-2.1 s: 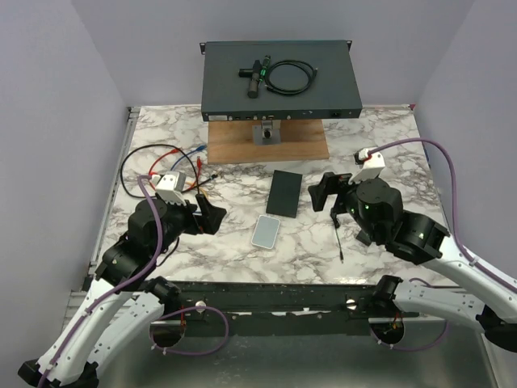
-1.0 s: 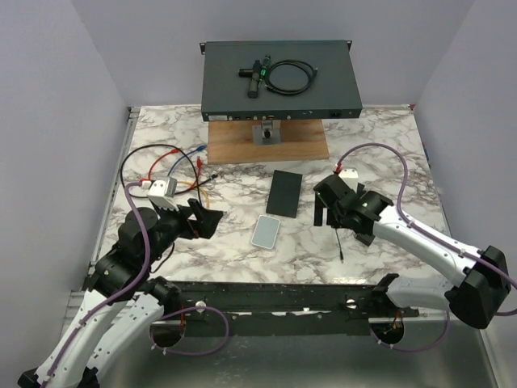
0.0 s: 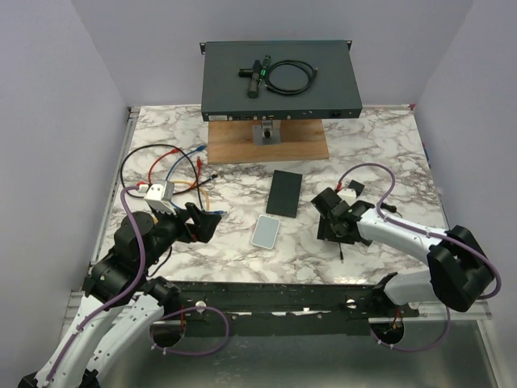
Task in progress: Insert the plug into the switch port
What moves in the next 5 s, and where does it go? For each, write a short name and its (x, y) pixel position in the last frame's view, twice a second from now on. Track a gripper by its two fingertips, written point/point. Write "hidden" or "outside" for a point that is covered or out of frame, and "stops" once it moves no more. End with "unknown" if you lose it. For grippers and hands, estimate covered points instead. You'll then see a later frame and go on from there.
black power adapter with thin cord and barrel plug: (345, 218) (343, 217) (337, 209) (326, 205) (319, 204) (310, 203) (294, 206) (293, 209) (292, 211) stops
robot's left gripper: (194, 211)/(220, 215) (194, 212)/(220, 216) (200, 213)/(224, 219) (224, 217)/(241, 227) (238, 213)/(250, 222) (248, 211)/(254, 214) (252, 215)/(258, 214) (256, 215)/(258, 214) (257, 215)/(258, 215) (260, 217)/(260, 217) (262, 225)/(262, 225)
robot's right gripper: (325, 236)/(342, 239) (332, 237)/(332, 237) (320, 217)/(320, 217) (303, 195)/(303, 195) (292, 183)/(292, 183) (278, 184)/(278, 184) (267, 190)/(267, 190) (263, 191)/(263, 191) (263, 191)/(263, 191) (269, 198)/(272, 199) (278, 209)/(286, 205)

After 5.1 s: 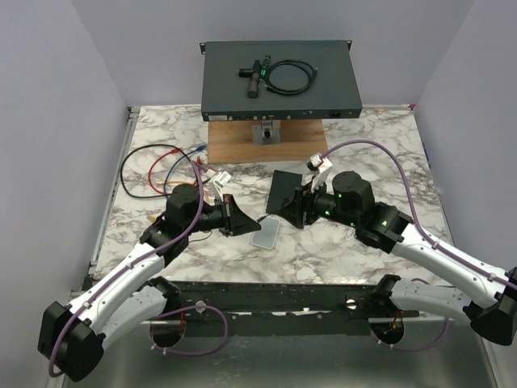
black power adapter with thin cord and barrel plug: (294, 215) (292, 221) (290, 226) (289, 228) (289, 229) (289, 229) (290, 228) (294, 230) (299, 236) (300, 241) (297, 240)
robot's left gripper: (261, 226)/(261, 226) (256, 235)/(256, 236) (253, 244)/(253, 244) (252, 248)/(252, 248) (251, 248)/(251, 248) (251, 248)/(251, 248) (248, 245)/(253, 251) (229, 230)/(249, 240) (219, 224)/(242, 231) (214, 221)/(238, 228) (207, 220)/(232, 226)
robot's right gripper: (278, 211)/(287, 205) (278, 231)/(281, 213) (264, 239)/(263, 223) (257, 246)/(255, 234) (256, 246)/(255, 239) (255, 246)/(254, 242) (255, 241)/(255, 241) (273, 229)/(273, 229) (291, 250)/(291, 250) (287, 253)/(287, 253) (271, 245)/(271, 245)

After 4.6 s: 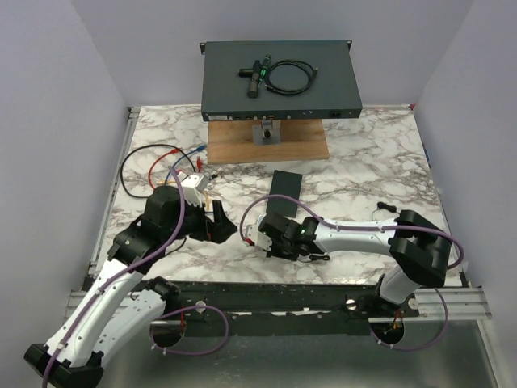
small white-grey network switch: (263, 230) (258, 229) (255, 226) (252, 225) (251, 223) (250, 222) (248, 222) (243, 224) stops
robot's left gripper: (212, 221)/(236, 227) (205, 220)/(230, 225) (197, 221)/(223, 219) (217, 213)/(240, 209) (202, 208)/(224, 200) (203, 212)/(225, 202) (205, 216)/(226, 205) (203, 218)/(224, 207) (207, 215)/(228, 205) (216, 217)/(235, 208) (224, 219)/(240, 213)
robot's right gripper: (285, 252)/(285, 252) (264, 242)/(264, 242) (253, 239)/(253, 239) (281, 231)/(281, 231) (282, 224)/(282, 224) (282, 220)/(282, 220) (273, 222)/(273, 222) (267, 230)/(267, 230) (263, 233)/(263, 233) stops

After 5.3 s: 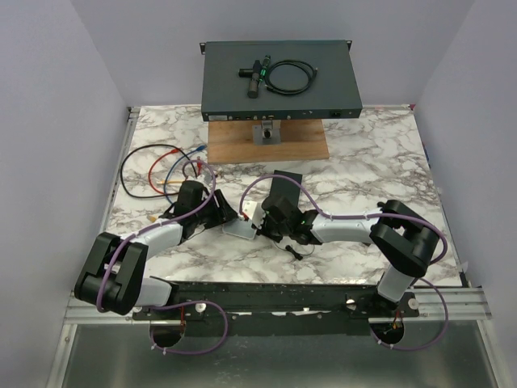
small white-grey network switch: (240, 227) (240, 227) (240, 226) (238, 224) (243, 224) (245, 227) (246, 232) (244, 235) stops
robot's left gripper: (227, 218)/(238, 214) (228, 220)/(232, 218) (229, 216)/(230, 216) (229, 213)/(230, 213) (231, 215)/(233, 215) (233, 220)/(234, 219) (231, 233)/(240, 232) (223, 238)/(240, 236) (220, 238)/(237, 235) (215, 236)/(237, 234) (214, 236)/(236, 233)
robot's right gripper: (262, 232)/(262, 232) (263, 232)/(263, 232) (261, 231)/(261, 231) (260, 229)/(260, 229) (261, 228)/(261, 228) (264, 227)/(264, 227) (267, 238)/(267, 238) (264, 237)/(264, 237) (265, 238)/(268, 226) (281, 218)/(298, 205) (293, 219)/(315, 214)

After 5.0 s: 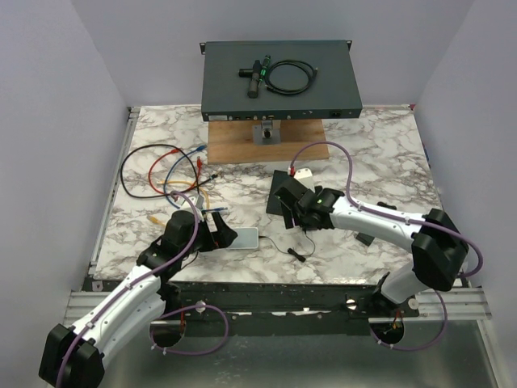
black power adapter with thin cord and barrel plug: (293, 238) (293, 238) (293, 238) (293, 238) (288, 222) (272, 211) (266, 209) stops
robot's left gripper: (214, 236)/(236, 233) (215, 238)/(236, 235) (214, 237)/(236, 235) (214, 237)/(236, 235) (215, 238)/(237, 234) (217, 238)/(237, 232) (216, 240)/(235, 233) (214, 240)/(234, 232) (211, 230)/(233, 223) (219, 219)/(239, 214) (232, 220)/(247, 217)
robot's right gripper: (293, 219)/(315, 215) (301, 222)/(322, 221) (303, 222)/(319, 222) (305, 222)/(317, 221) (293, 191)/(306, 190) (258, 179)/(269, 177) (249, 181)/(260, 179) (246, 183)/(262, 179) (259, 200)/(274, 194) (271, 249)/(272, 248) (258, 255)/(258, 255)

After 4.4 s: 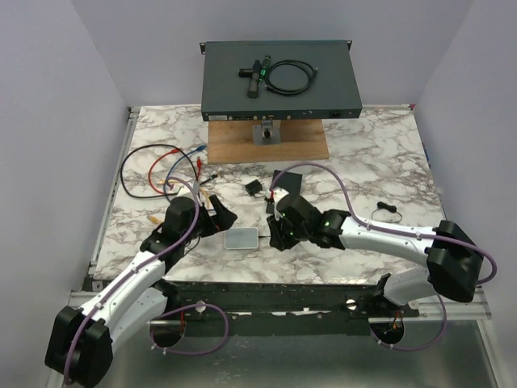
robot's left gripper: (214, 221)/(236, 215) (231, 218)/(247, 215) (233, 222)/(244, 220) (232, 227)/(241, 224) (232, 230)/(239, 228) (228, 226)/(239, 222) (205, 210)/(226, 204) (169, 215)/(193, 208) (150, 226)/(177, 220) stops
robot's right gripper: (272, 242)/(276, 240) (261, 255)/(261, 255) (256, 258)/(256, 258) (256, 248)/(256, 248) (255, 237)/(255, 237) (263, 230)/(264, 229) (241, 205)/(256, 195) (208, 209)/(222, 197) (197, 209)/(205, 202) (198, 204)/(199, 203) (196, 195)/(196, 195)

